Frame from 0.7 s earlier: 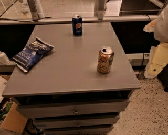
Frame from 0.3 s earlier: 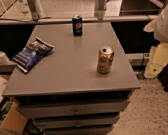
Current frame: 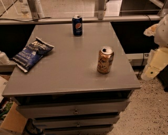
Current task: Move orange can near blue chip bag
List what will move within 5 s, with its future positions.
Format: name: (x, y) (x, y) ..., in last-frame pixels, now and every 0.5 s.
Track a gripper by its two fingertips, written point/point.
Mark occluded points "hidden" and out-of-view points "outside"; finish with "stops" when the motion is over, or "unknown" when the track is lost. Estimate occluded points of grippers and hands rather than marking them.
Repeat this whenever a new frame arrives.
orange can: (106, 60) (106, 60) (106, 60) (106, 60) (106, 60) (106, 60) (106, 60) (105, 60) (104, 59) (101, 57) (91, 51)
robot gripper: (143, 78)/(145, 33) (133, 79)/(139, 40) (124, 80)/(130, 44) (115, 79)/(121, 47) (109, 78)/(114, 47) (105, 76)/(111, 50) (101, 69)/(106, 55) (101, 67)/(105, 56) (101, 66)/(104, 56) (97, 64)/(100, 54) (88, 59)/(91, 48)

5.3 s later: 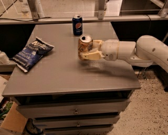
orange can: (85, 47) (74, 48) (64, 47) (55, 48) (49, 51) (46, 53) (45, 53) stops
robot gripper: (82, 55)/(85, 44) (71, 56)/(74, 45) (61, 54)/(64, 43) (52, 55)/(56, 44) (45, 58)/(50, 47) (43, 60)/(47, 49) (43, 60)/(47, 50) (42, 61)/(46, 50) (41, 61)/(45, 49) (40, 66)/(49, 45) (43, 68)/(53, 45)

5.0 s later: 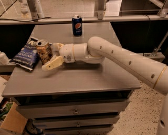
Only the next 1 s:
robot gripper: (43, 68)/(53, 45) (55, 65)/(67, 42) (70, 62)/(83, 37)

